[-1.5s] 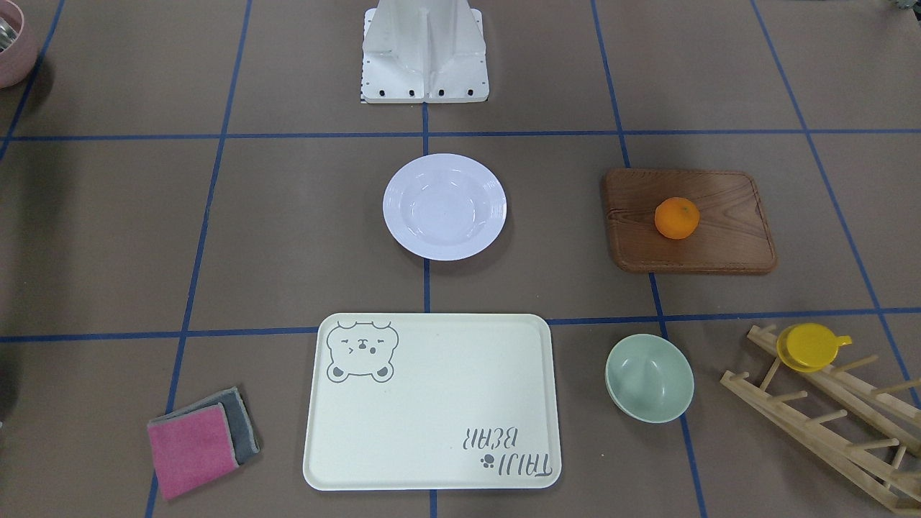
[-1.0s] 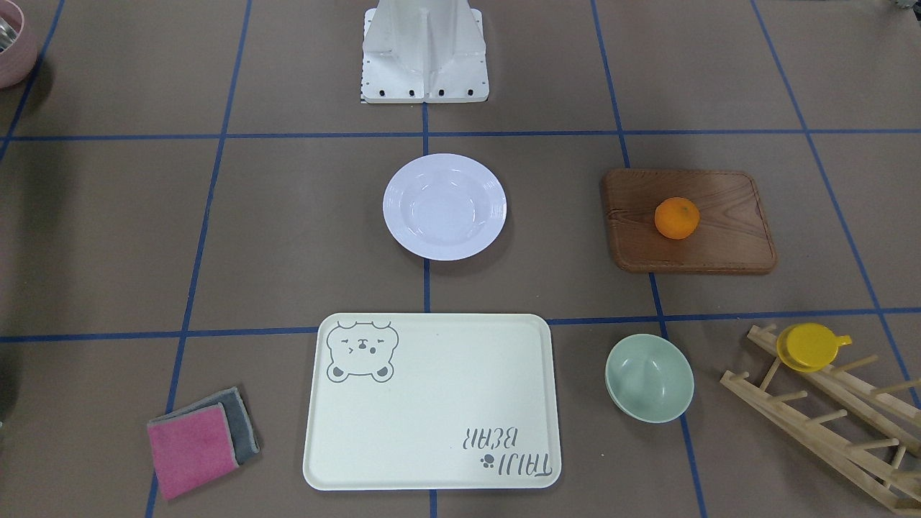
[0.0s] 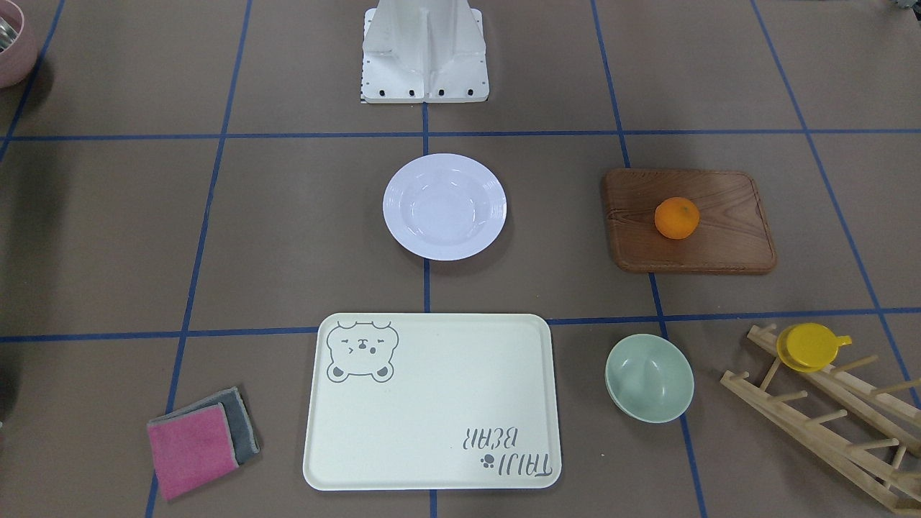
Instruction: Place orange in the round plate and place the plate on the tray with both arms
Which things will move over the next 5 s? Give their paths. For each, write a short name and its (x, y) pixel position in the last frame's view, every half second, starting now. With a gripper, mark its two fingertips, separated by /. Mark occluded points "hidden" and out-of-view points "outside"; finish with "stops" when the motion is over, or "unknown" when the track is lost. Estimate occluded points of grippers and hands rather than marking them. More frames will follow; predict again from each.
orange: (676, 217) (676, 217) (676, 217) (676, 217) (676, 217) (676, 217) (676, 217) (676, 217) (655, 213) (619, 205) (583, 198)
right gripper: outside outside outside (763, 216)/(822, 239) (693, 207)/(745, 229) (658, 200)/(710, 222) (655, 201)/(707, 221) (659, 204)/(711, 223) (638, 203)/(688, 220) (600, 199)/(648, 215) (562, 195)/(608, 211)

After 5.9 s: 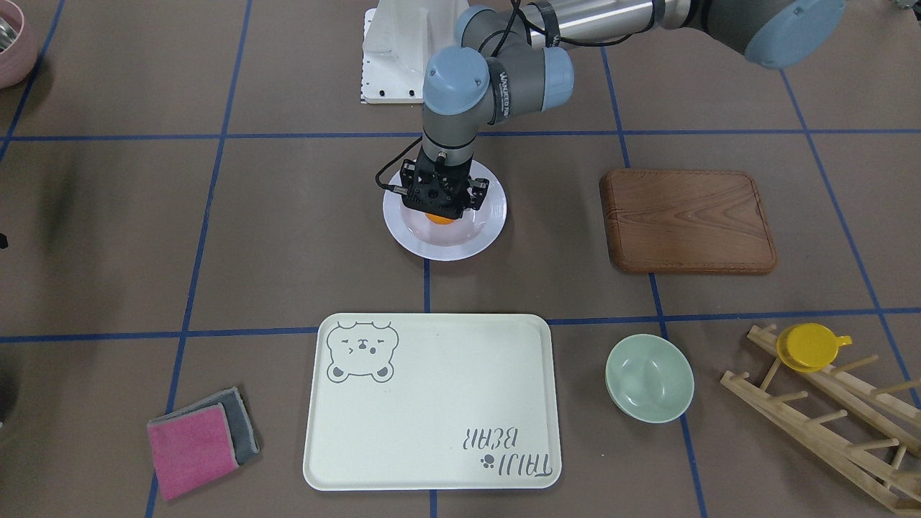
orange: (436, 203) (436, 203) (436, 203) (436, 203) (436, 203) (436, 203) (436, 203) (436, 203) (436, 203) (442, 204) (439, 262)
white round plate: (445, 206) (445, 206) (445, 206) (445, 206) (445, 206) (445, 206) (445, 206) (445, 206) (445, 206) (449, 207) (444, 258)
left gripper: outside outside (134, 236)/(78, 270) (189, 224)/(139, 254) (291, 202)/(254, 223) (387, 182)/(362, 195) (392, 189)/(368, 201) (396, 196)/(375, 208) (400, 202)/(386, 210) (401, 203)/(391, 207) (394, 245)/(385, 249)
right gripper: (410, 204)/(465, 214) (433, 198)/(489, 211) (457, 191)/(514, 207) (503, 194)/(562, 212) (570, 206)/(631, 224) (632, 216)/(695, 235) (632, 216)/(695, 235) (632, 216)/(695, 234) (630, 214)/(694, 233) (630, 213)/(694, 232) (635, 203)/(698, 222)

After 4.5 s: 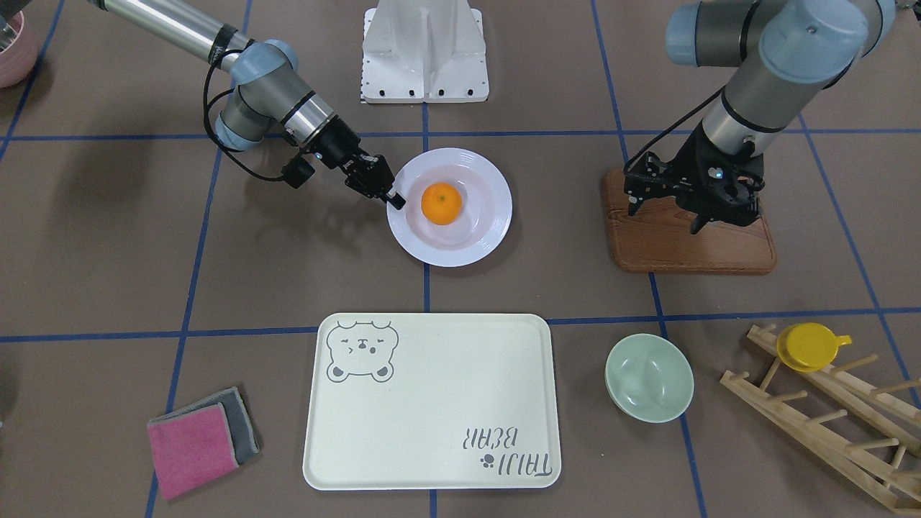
orange: (442, 204) (439, 264) (436, 325) (434, 379) (436, 407) (442, 406) stops
white round plate: (449, 207) (444, 260) (438, 312) (436, 363) (436, 391) stops
left gripper: (401, 203)/(391, 207) (393, 247)/(384, 251) (385, 290)/(377, 295) (382, 334)/(375, 338) (381, 353)/(373, 356) (376, 341)/(368, 345) (321, 329)/(302, 335) (220, 316)/(181, 327) outside outside outside
right gripper: (630, 213)/(694, 232) (636, 203)/(698, 222) (641, 193)/(703, 212) (645, 186)/(707, 204) (646, 182)/(707, 201) (644, 182)/(706, 200) (653, 178)/(715, 197) (672, 171)/(735, 191) outside outside outside

